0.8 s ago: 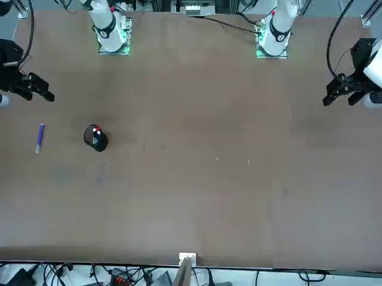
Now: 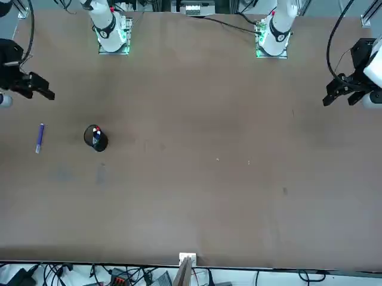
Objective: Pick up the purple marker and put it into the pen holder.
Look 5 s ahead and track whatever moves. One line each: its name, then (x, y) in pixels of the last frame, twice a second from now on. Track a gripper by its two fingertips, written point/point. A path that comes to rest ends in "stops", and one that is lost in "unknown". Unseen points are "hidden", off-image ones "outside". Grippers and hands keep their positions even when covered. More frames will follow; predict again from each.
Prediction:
purple marker: (40, 138) (40, 138) (40, 138) (40, 138) (40, 138) (40, 138) (40, 138) (40, 138) (38, 136) (36, 133) (36, 130)
left gripper: (53, 98)/(30, 97) (49, 109)/(33, 109) (44, 120)/(36, 121) (42, 132)/(37, 133) (48, 146)/(36, 146) (48, 150)/(36, 149) (47, 150)/(37, 149) (46, 150)/(37, 148) (42, 148)/(35, 147) (38, 146)/(32, 145) (36, 143)/(32, 142)

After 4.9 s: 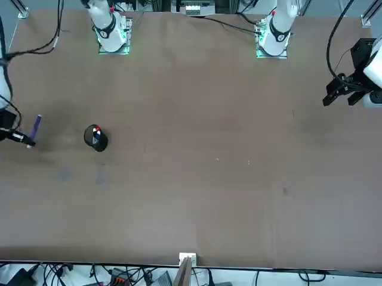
purple marker: (35, 131) (42, 128) (48, 124) (52, 123) hidden hidden hidden hidden hidden hidden (94, 137)
left gripper: (35, 144)/(30, 144) (40, 138)/(36, 138) (46, 132)/(42, 133) (58, 130)/(55, 130) (76, 130)/(73, 131) (91, 131)/(88, 132) (95, 134)/(92, 134) (98, 135)/(93, 137) (96, 134)/(90, 138) (88, 133)/(82, 139) (72, 135)/(69, 147)

